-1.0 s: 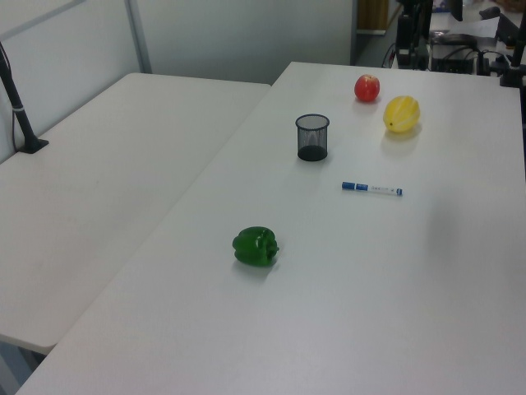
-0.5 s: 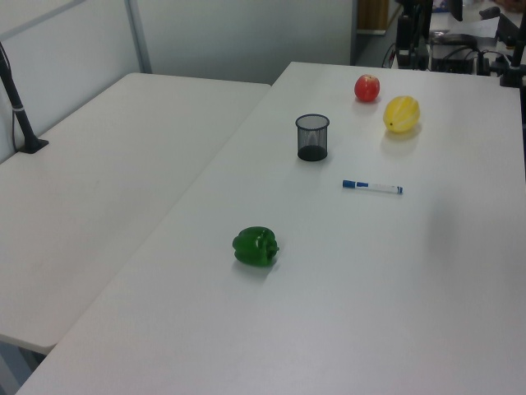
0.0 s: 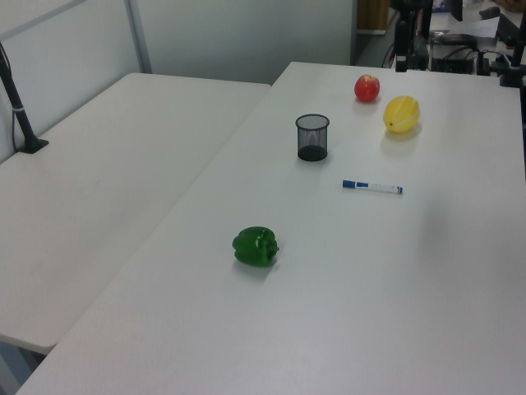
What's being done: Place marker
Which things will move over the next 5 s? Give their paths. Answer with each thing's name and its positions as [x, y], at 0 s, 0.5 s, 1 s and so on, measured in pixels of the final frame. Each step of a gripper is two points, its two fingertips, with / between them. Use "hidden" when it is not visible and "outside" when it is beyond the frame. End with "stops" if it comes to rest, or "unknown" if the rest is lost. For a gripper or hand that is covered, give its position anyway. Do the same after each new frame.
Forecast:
blue and white marker: [372, 187] [372, 187] [372, 187] [372, 187] [372, 187] [372, 187] [373, 185] [373, 184] [374, 177] [380, 137] [377, 110]
gripper: [407, 54]/[400, 71] [390, 80]/[385, 97] [380, 118]/[375, 136] [373, 147]/[368, 166] [367, 166]/[361, 185] [363, 175]/[358, 190] [363, 180]/[360, 189] [362, 183]/[360, 187] [363, 180]/[362, 184] [367, 139]/[366, 143] [365, 108]/[363, 112]

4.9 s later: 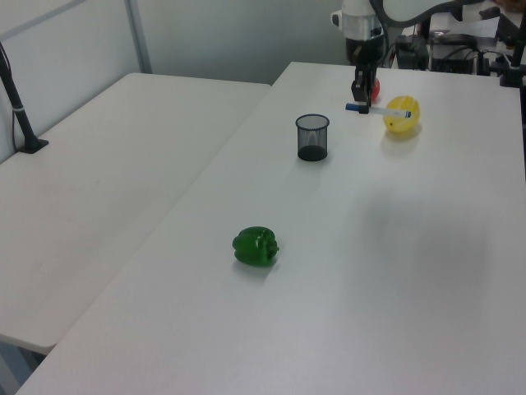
blue and white marker: [378, 110] [368, 104] [341, 89] [315, 77] [305, 81] [305, 96] [306, 107] [309, 127] stops
gripper: [366, 110]/[364, 114] [358, 102]/[356, 105] [330, 84]/[326, 86] [309, 68]/[305, 70] [299, 71]/[296, 73] [299, 86]/[296, 88] [301, 98]/[297, 100] [305, 96]/[295, 103] [312, 92]/[293, 104] [297, 84]/[279, 97] [297, 94]/[281, 111]

